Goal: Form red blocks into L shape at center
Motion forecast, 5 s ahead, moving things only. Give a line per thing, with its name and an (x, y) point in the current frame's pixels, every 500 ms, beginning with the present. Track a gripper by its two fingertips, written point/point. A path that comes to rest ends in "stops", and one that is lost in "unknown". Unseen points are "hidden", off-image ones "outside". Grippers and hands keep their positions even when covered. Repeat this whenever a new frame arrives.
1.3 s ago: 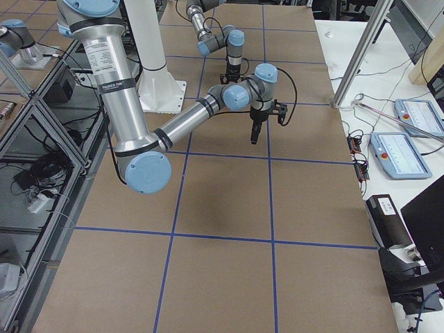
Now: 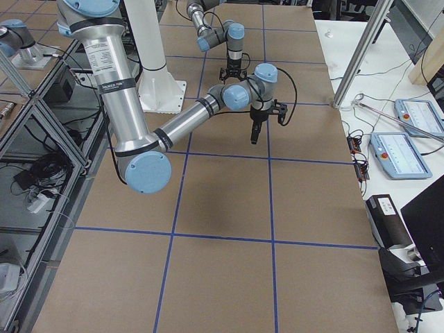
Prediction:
robot's left gripper: (224, 86)/(239, 87) (221, 68)/(235, 71) (227, 41)/(238, 46) (244, 17)/(247, 23) outside/(255, 5) outside outside outside/(257, 1) outside/(253, 2) outside/(253, 2) outside/(250, 3)
robot's right gripper: (257, 129)/(254, 143) (258, 129)/(254, 143) (263, 133)/(260, 148) (266, 147)/(264, 165) (270, 170)/(270, 191) (270, 179)/(270, 201) (267, 185)/(267, 207) (266, 181)/(265, 203) stops

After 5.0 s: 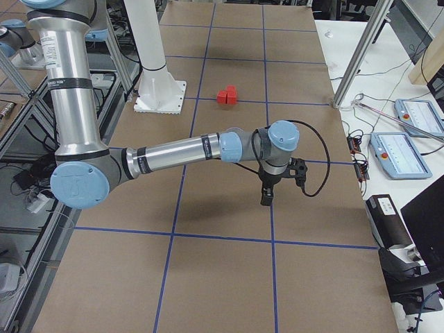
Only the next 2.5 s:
robot's right gripper: (264, 181)/(263, 202) (263, 181)/(263, 202) (263, 182)/(263, 204) (263, 184)/(262, 206) (263, 187)/(262, 209) (260, 194)/(259, 215)

